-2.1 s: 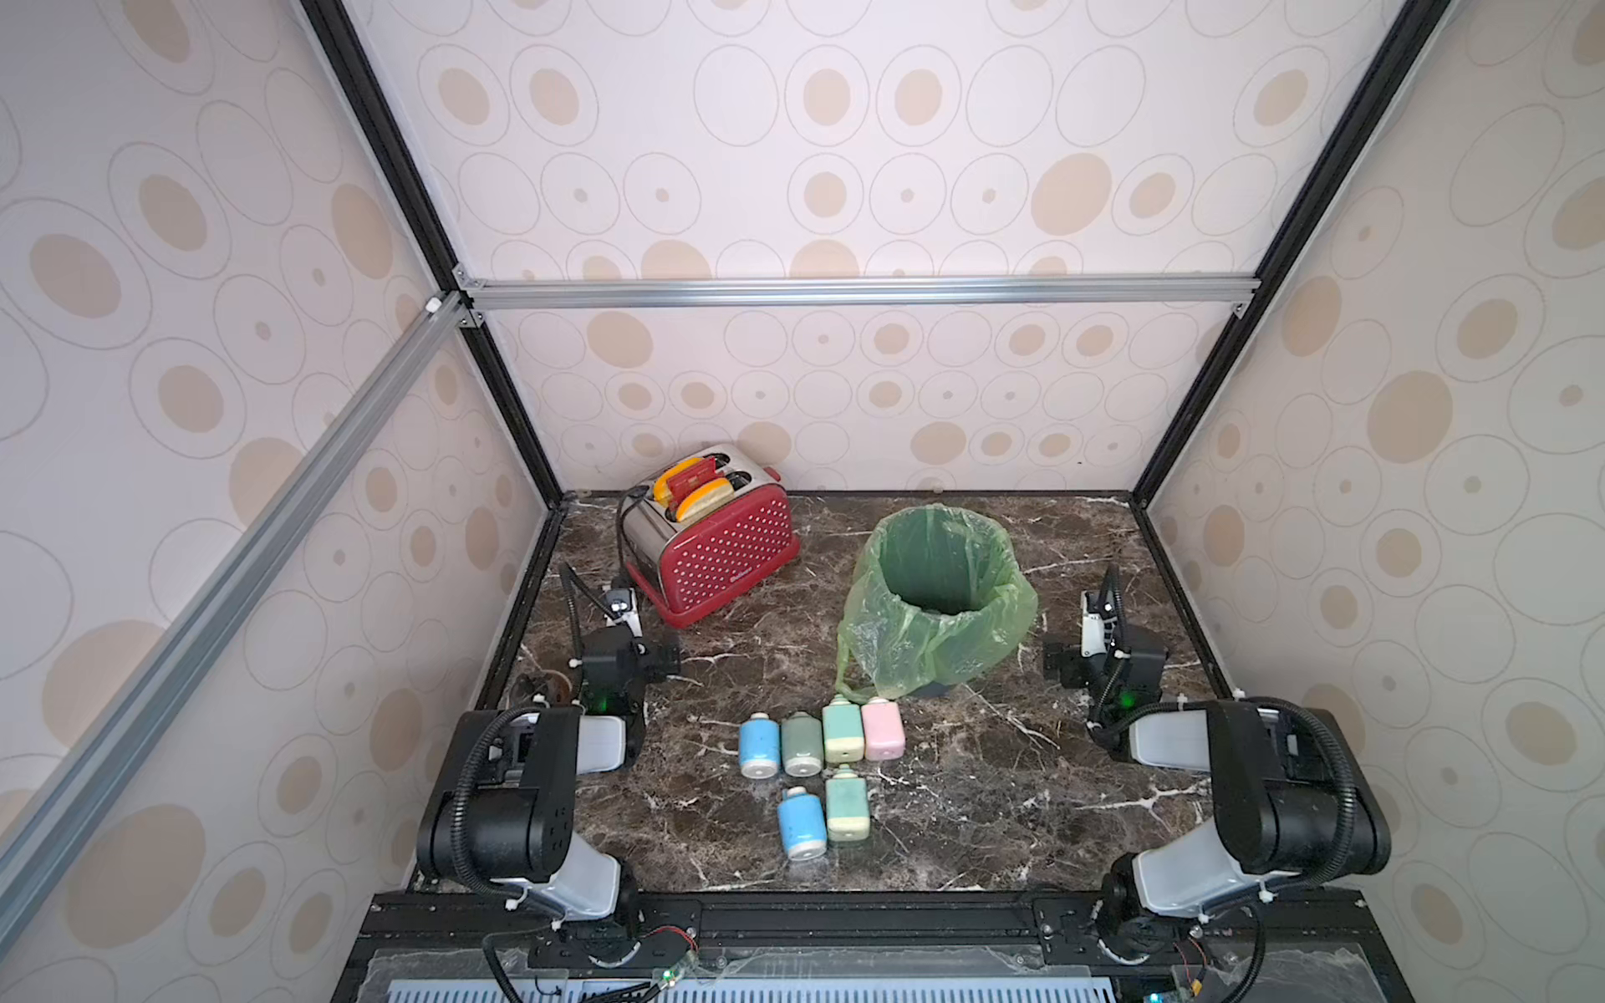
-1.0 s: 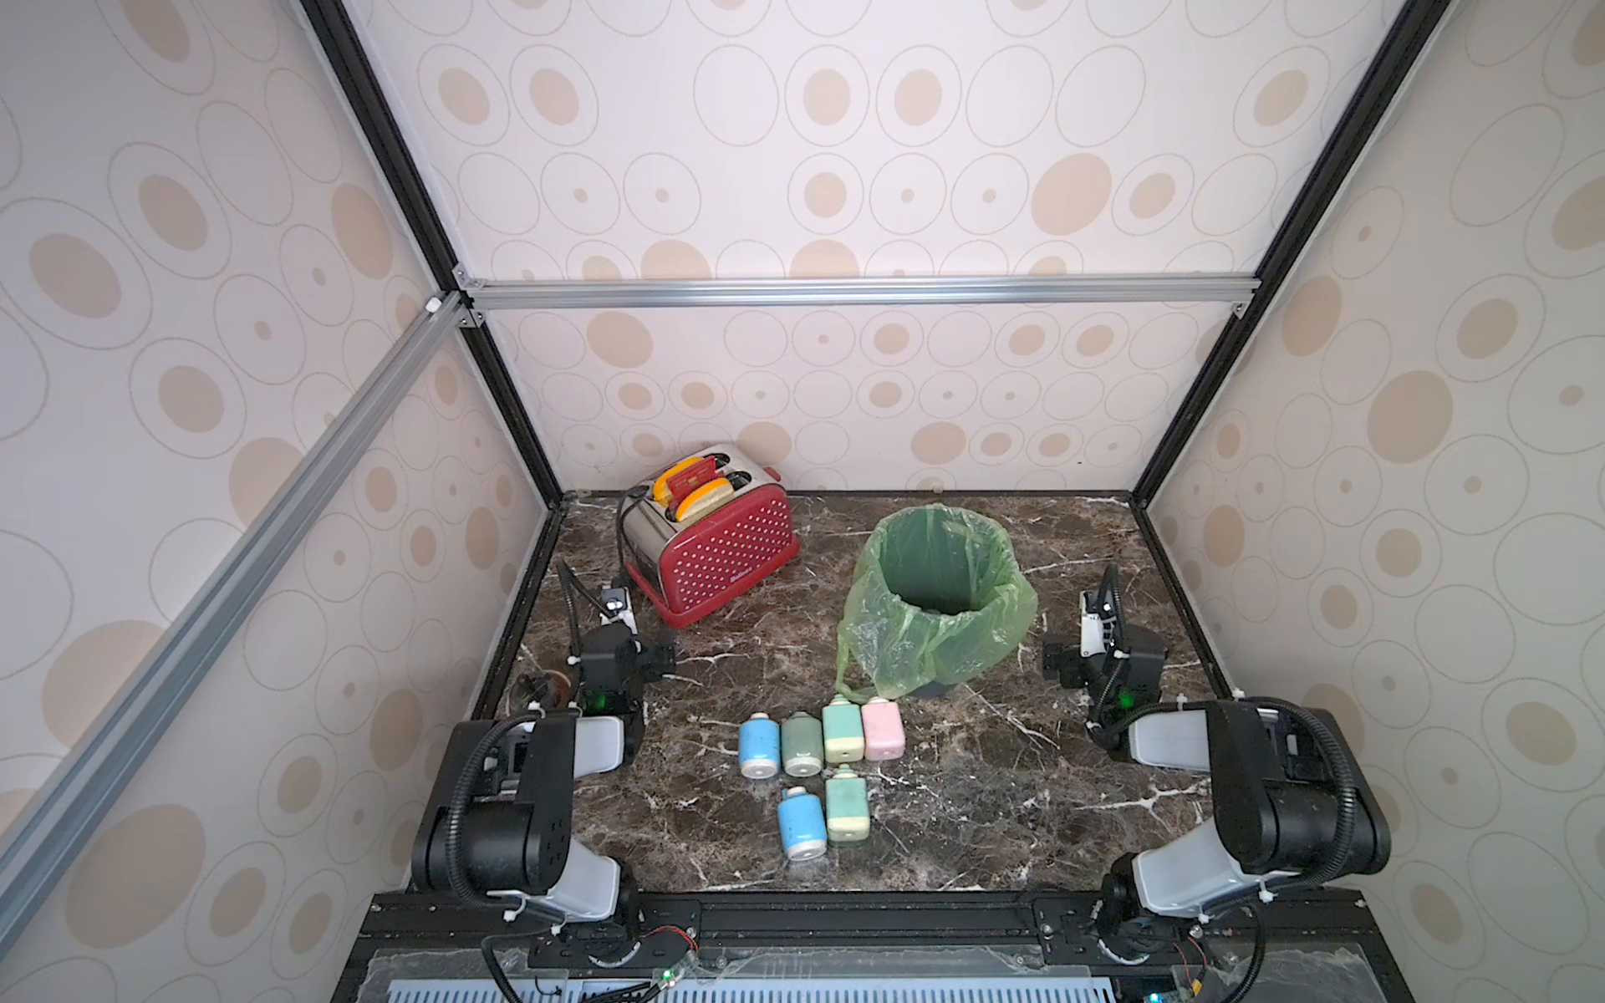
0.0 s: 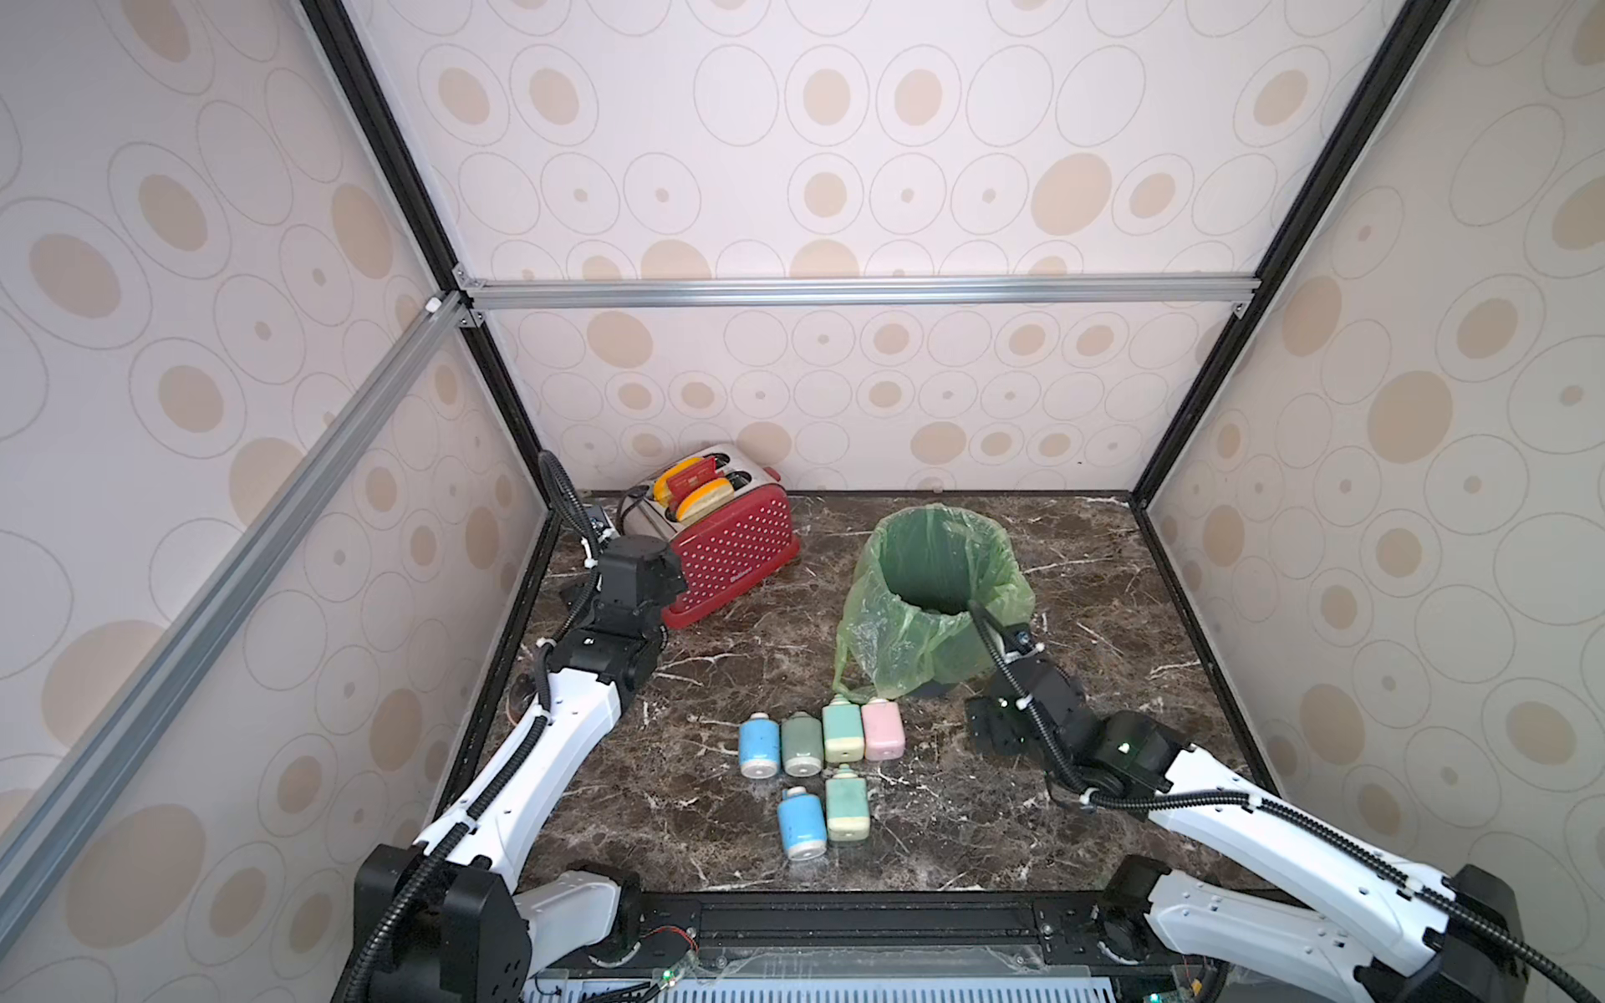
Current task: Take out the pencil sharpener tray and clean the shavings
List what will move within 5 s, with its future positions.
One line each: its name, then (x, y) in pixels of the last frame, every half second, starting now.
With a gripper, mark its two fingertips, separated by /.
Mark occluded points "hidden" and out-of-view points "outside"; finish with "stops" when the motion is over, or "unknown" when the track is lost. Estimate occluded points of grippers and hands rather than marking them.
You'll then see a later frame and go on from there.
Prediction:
mint green pencil sharpener: (848, 805) (848, 805) (848, 805) (848, 805) (848, 805) (850, 803) (852, 801) (853, 800) (853, 800) (862, 776) (879, 736)
left gripper: (677, 597)/(672, 574) (682, 597)/(677, 573) (688, 597)/(683, 572) (688, 597)/(683, 572) (685, 597)/(680, 572) (687, 597)/(682, 572) (689, 598)/(684, 573) (690, 599)/(685, 574) (691, 598)/(686, 573) (714, 591)/(709, 560) (750, 581)/(745, 542)
right gripper: (968, 737)/(973, 707) (919, 776)/(928, 743) (870, 815)/(883, 778) (845, 832)/(857, 792) (837, 834)/(843, 790) (841, 827)/(856, 786) (844, 823)/(865, 788) (845, 822)/(868, 790) (848, 818)/(869, 788) (861, 793)/(882, 764) (880, 757)/(902, 725)

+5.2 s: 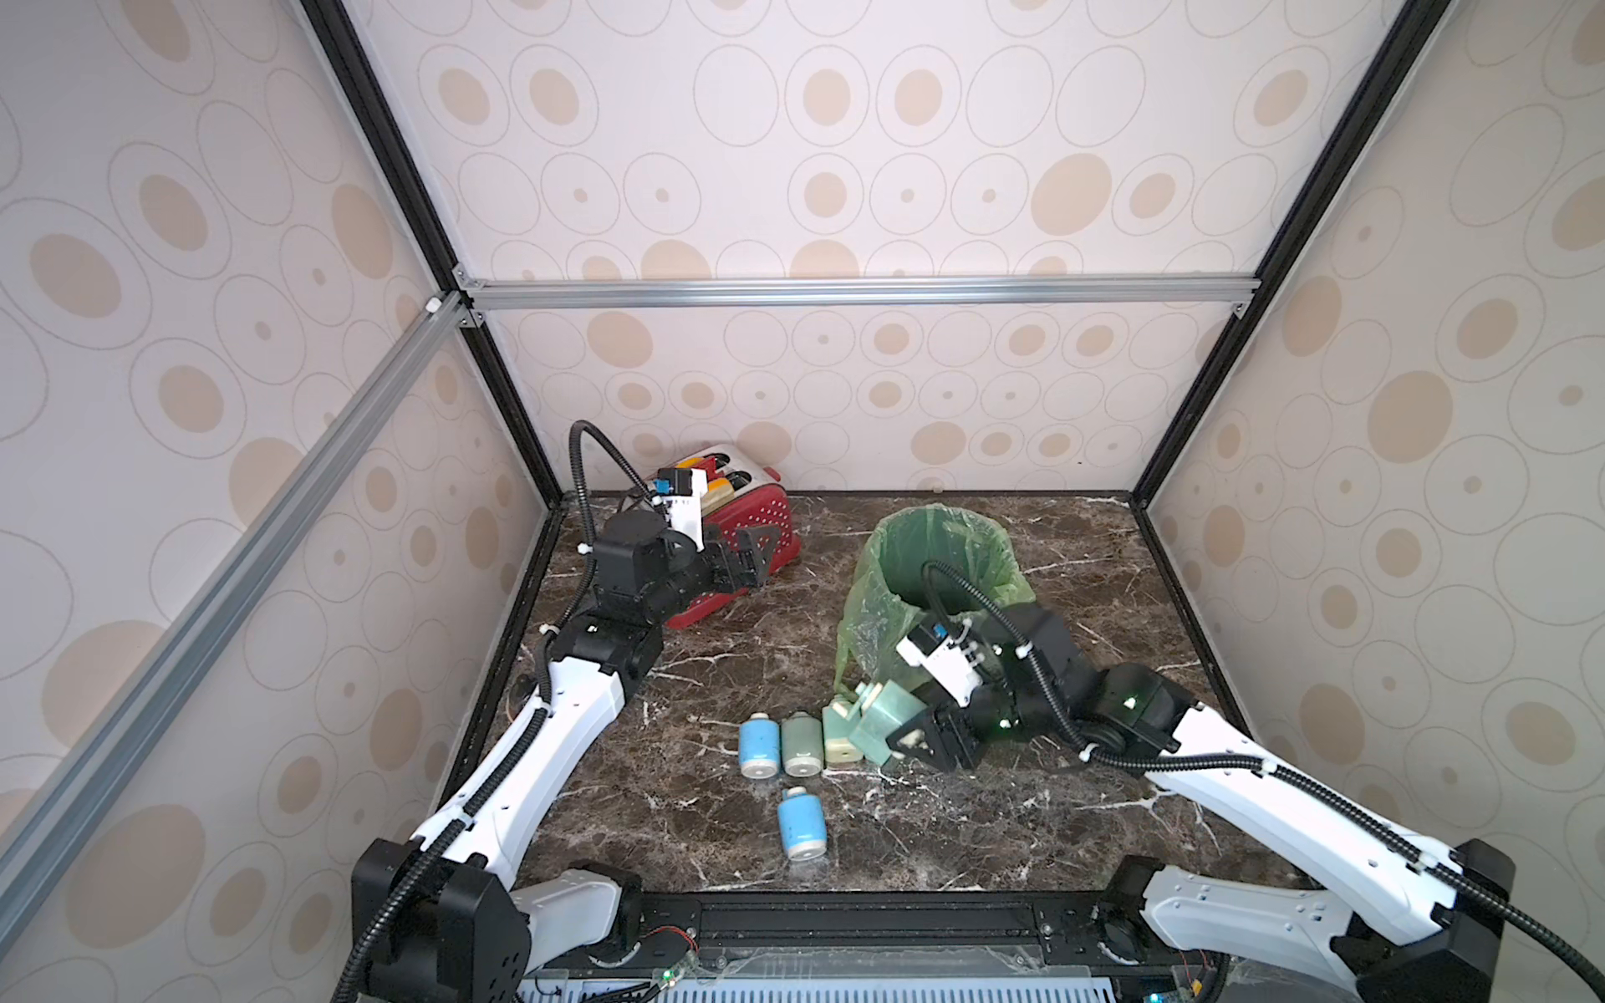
mint green pencil sharpener: (885, 720) (881, 648) (883, 629) (883, 629) (883, 622) (883, 624) (883, 627) (883, 629) (884, 616) (885, 602) (884, 595)
left gripper: (765, 577)/(760, 534) (818, 587)/(814, 536) (855, 609)/(855, 552) (880, 617)/(875, 574) (888, 629)/(883, 592) (889, 624)/(883, 591) (889, 619)/(883, 590) (890, 614)/(883, 589) (887, 602)/(880, 575) (884, 589)/(877, 560) (882, 583)/(874, 553)
right gripper: (888, 742)/(910, 710) (893, 666)/(914, 634) (898, 644)/(915, 609) stops

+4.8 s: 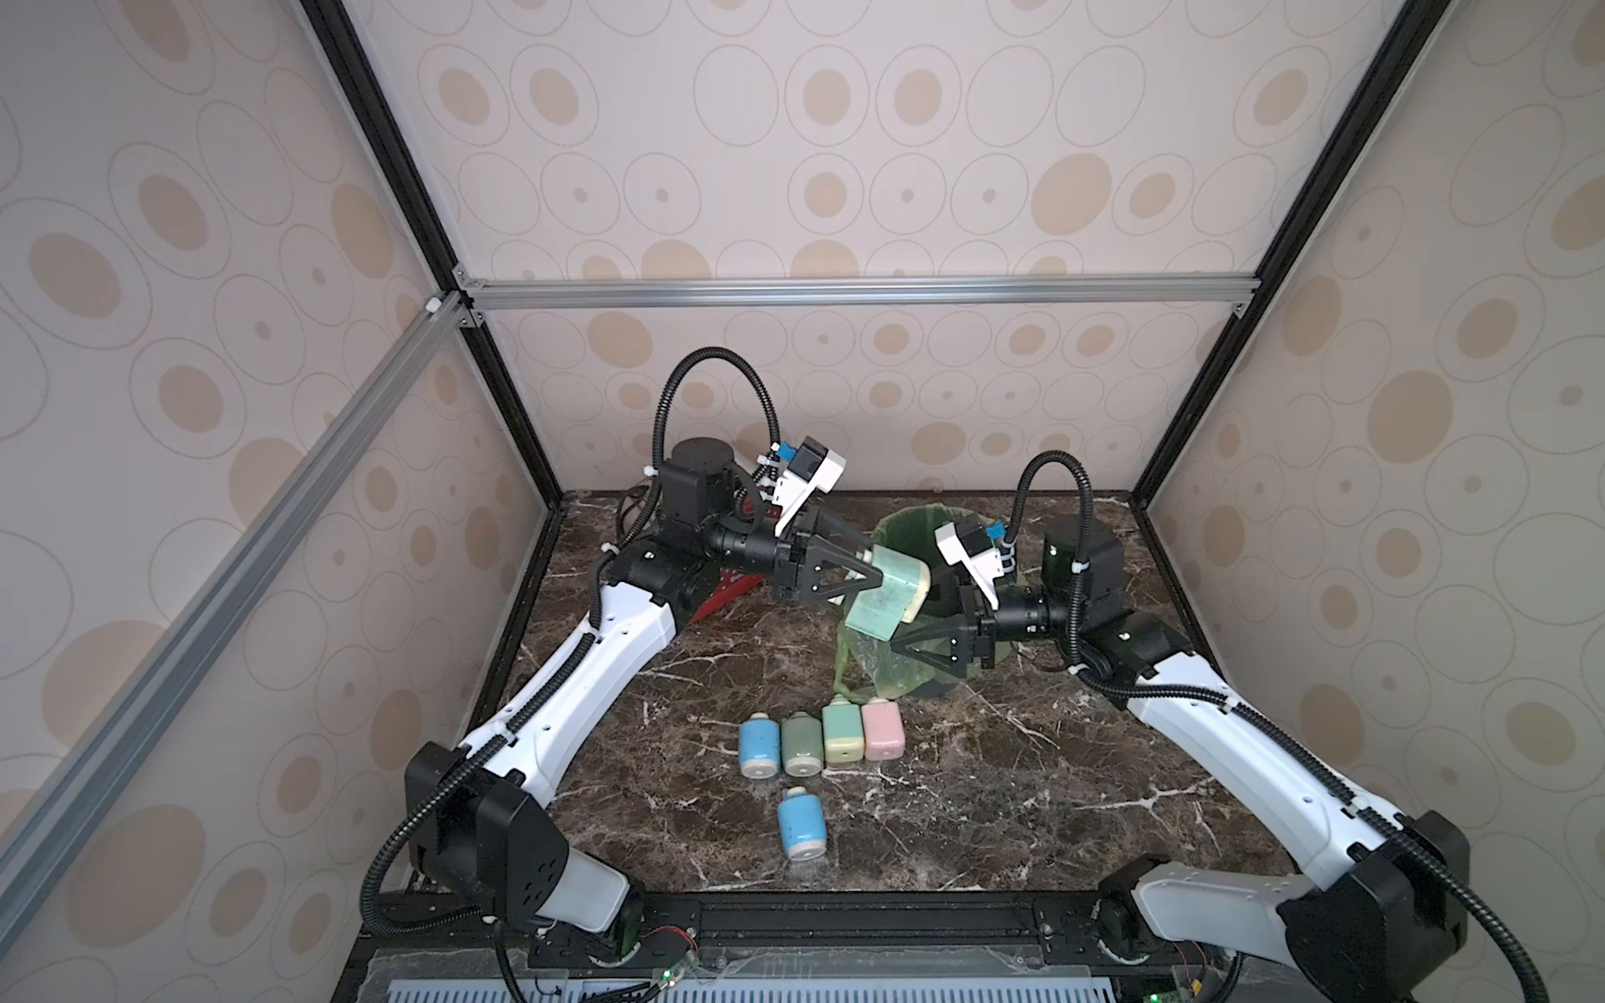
mint green pencil sharpener: (885, 594) (883, 597) (885, 599) (892, 599) (898, 599) (900, 597) (902, 601) stops
right gripper: (890, 642)/(913, 609) (890, 637)/(913, 607) (893, 639)/(915, 607) (903, 637)/(922, 600) (911, 634)/(928, 594) (912, 632)/(930, 592) (915, 635)/(933, 594) (919, 641)/(937, 598) (928, 640)/(944, 599) (934, 641)/(947, 601) (942, 640)/(949, 600)

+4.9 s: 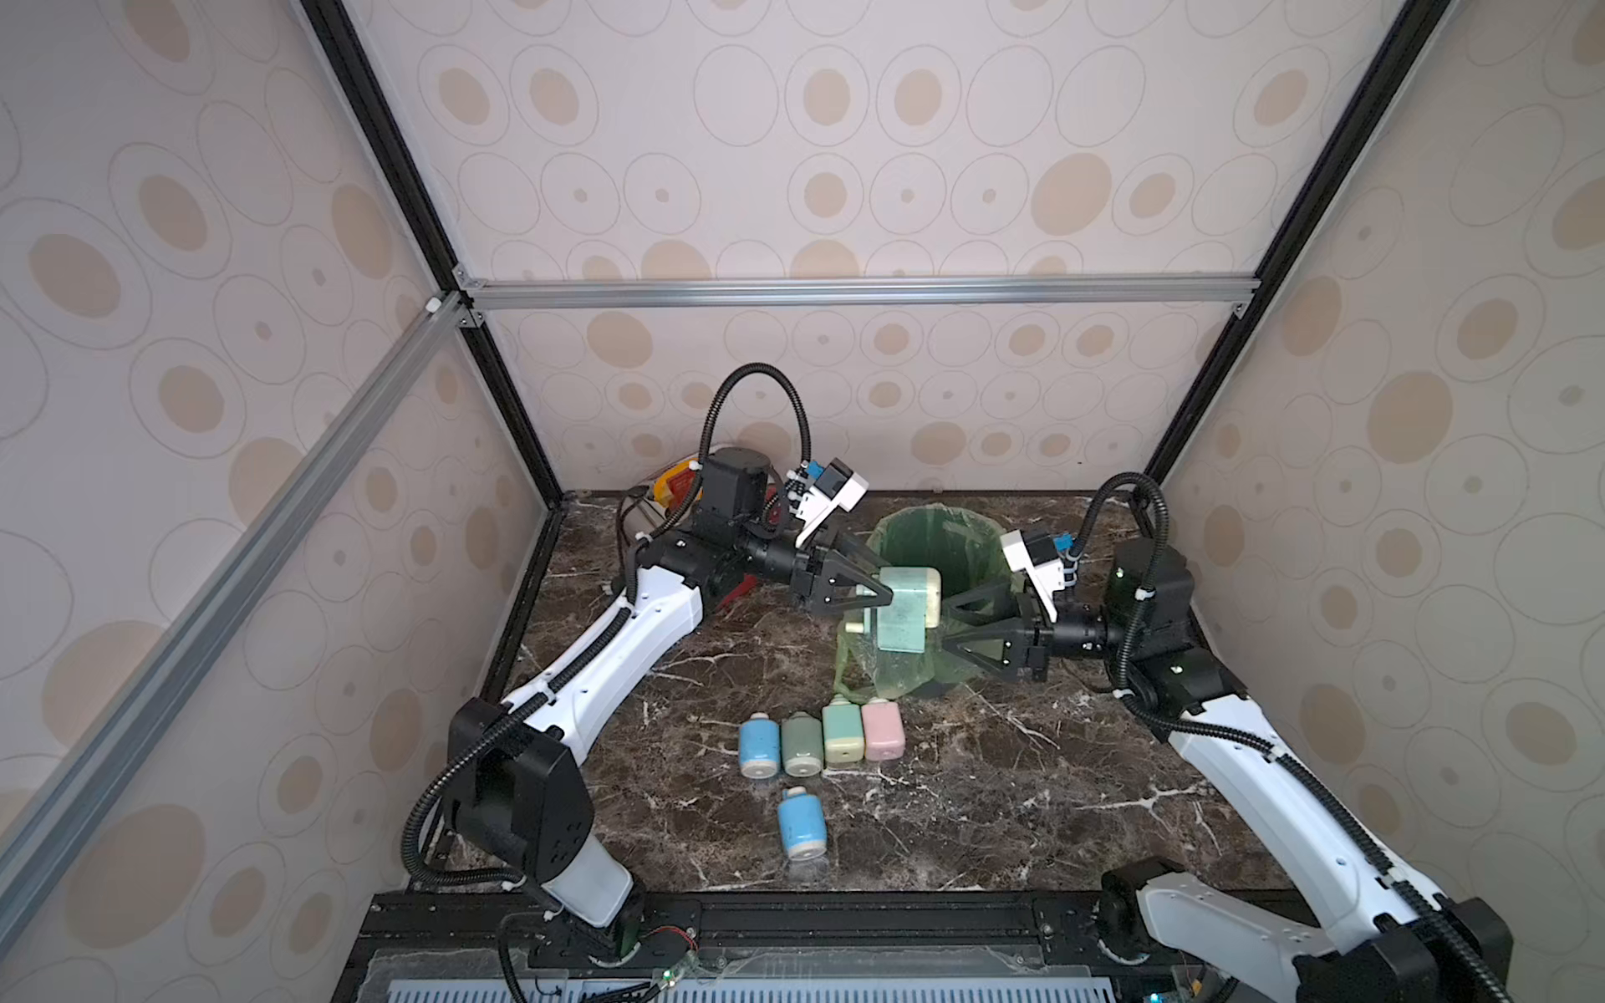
mint green pencil sharpener: (905, 609) (905, 609) (908, 614) (905, 604) (903, 599) (903, 599) (903, 610) (903, 602) (901, 600) (874, 575) (850, 549)
clear plastic shavings tray: hidden hidden hidden hidden hidden hidden hidden hidden hidden (930, 589) (942, 543)
left gripper: (893, 599)/(888, 567) (893, 599)/(888, 567) (895, 602)/(890, 572) (893, 607)/(888, 569) (893, 609)/(885, 569) (898, 602)/(888, 567) (896, 613)/(888, 576) (895, 602)/(888, 567) (895, 600)/(888, 565) (871, 575)/(862, 546) (849, 551)/(839, 526)
right gripper: (943, 642)/(950, 602) (933, 629)/(943, 587) (915, 622)/(930, 582) (913, 612)/(930, 574) (913, 604)/(930, 569) (913, 604)/(930, 569) (915, 624)/(933, 580) (918, 637)/(935, 594) (918, 635)/(935, 594) (936, 608)/(950, 578) (952, 556)/(961, 532)

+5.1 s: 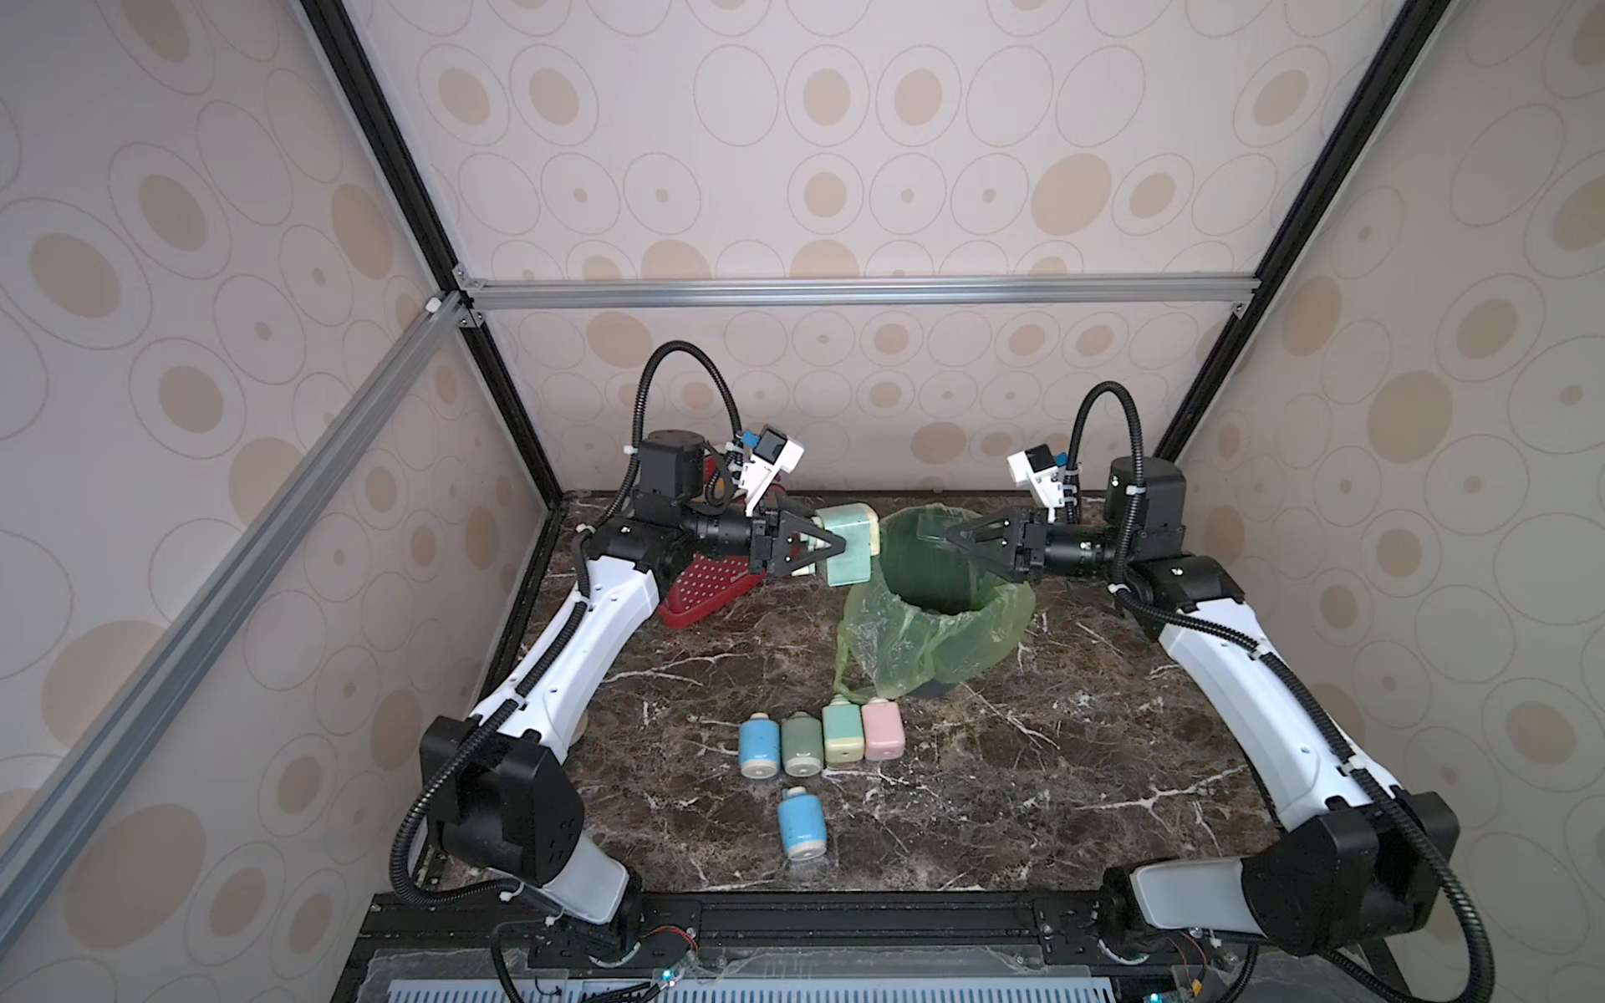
mint green pencil sharpener: (845, 544) (832, 531) (816, 518) (808, 510) (812, 507) stops
clear plastic shavings tray: (946, 532) (951, 531) (954, 536) (953, 543) (953, 542) (997, 548) (1038, 566) (1034, 559) (1052, 573) (1071, 639) (1071, 670)
left gripper: (845, 547)/(835, 522) (836, 532)/(822, 511) (826, 519)/(808, 502) (820, 511)/(801, 496) (822, 509)/(804, 494) stops
right gripper: (955, 544)/(963, 522) (962, 548)/(966, 519) (966, 559)/(966, 519) (964, 569)/(962, 523) (963, 568)/(960, 523) (1002, 561)/(1003, 530) (1037, 567)/(1046, 550) (1034, 562)/(1043, 544) (1052, 573)/(1060, 556) (1062, 642)/(1073, 625) (1054, 666)/(1067, 645)

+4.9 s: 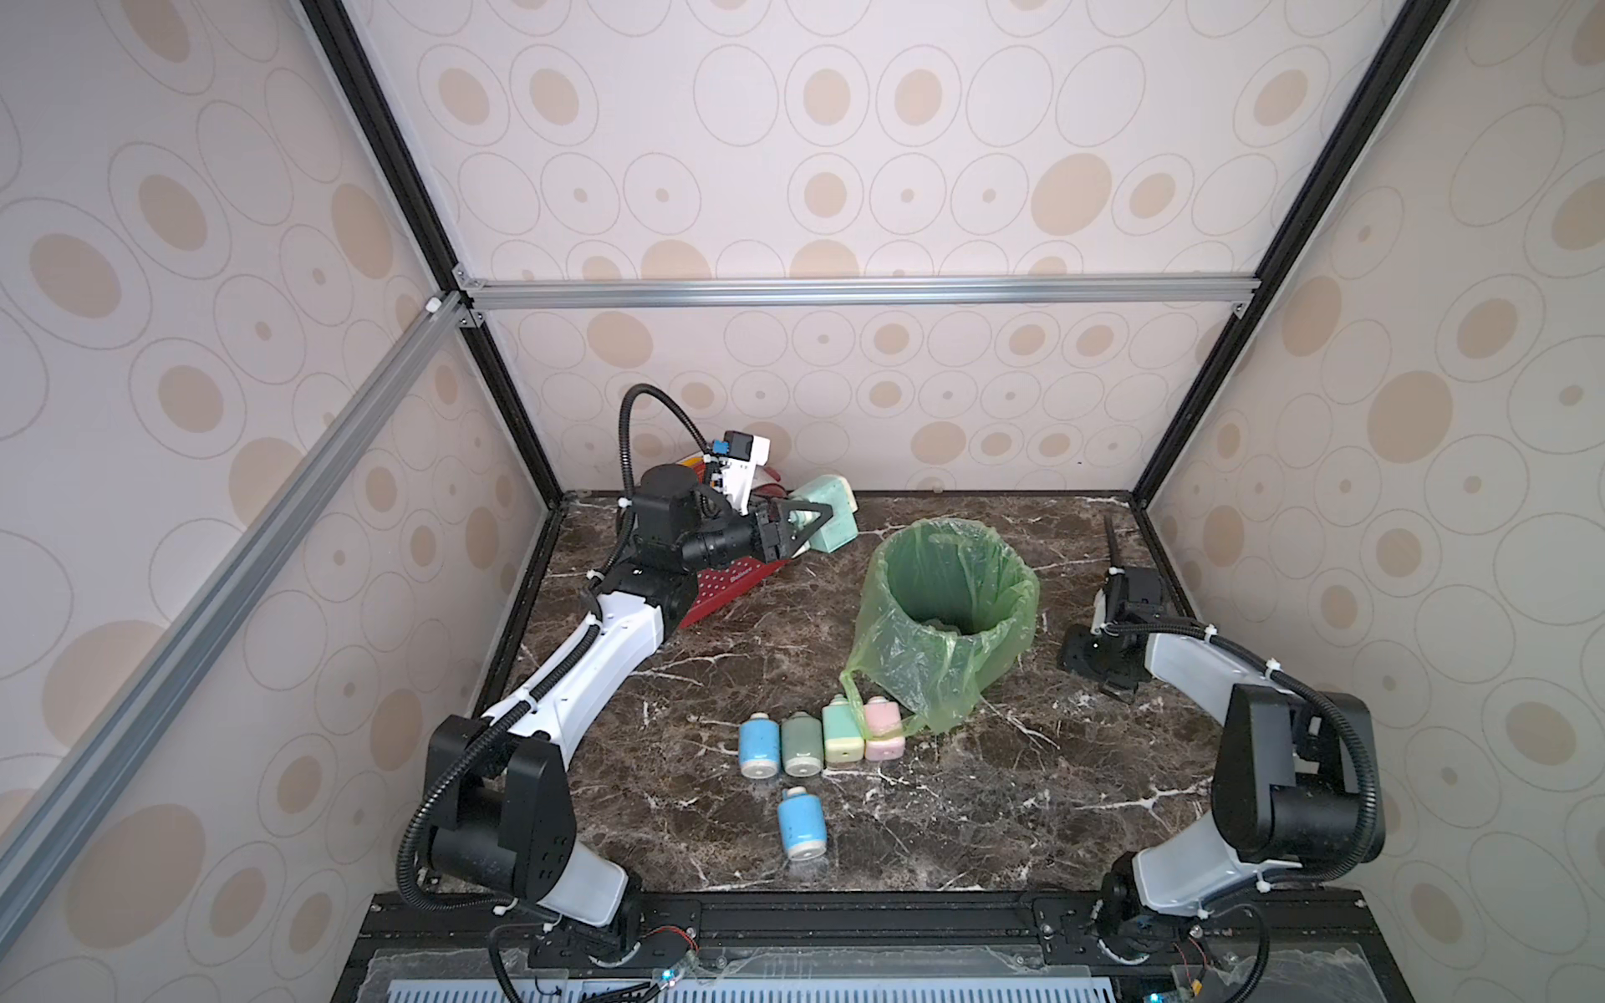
mint green pencil sharpener: (823, 512) (825, 514) (895, 569) (925, 639) (925, 644) (925, 649) (934, 656) (991, 627) (1059, 589) (1082, 601) (1067, 633)
left gripper: (833, 512)/(815, 496) (835, 512)/(818, 499) (895, 574)/(885, 549) (918, 644)/(913, 607) (918, 649)/(913, 611) (918, 652)/(913, 617) (918, 656)/(925, 611) (920, 651)/(929, 604) (922, 643)/(930, 598) stops
right gripper: (1058, 664)/(1071, 647) (1043, 670)/(1056, 639) (1036, 589)/(1048, 562) (960, 579)/(978, 549) (925, 621)/(945, 587) (920, 632)/(940, 599) (931, 634)/(951, 610) (994, 606)/(1015, 590) (1071, 571)/(1093, 562) (1088, 582)/(1109, 575) (1063, 615)/(1085, 605)

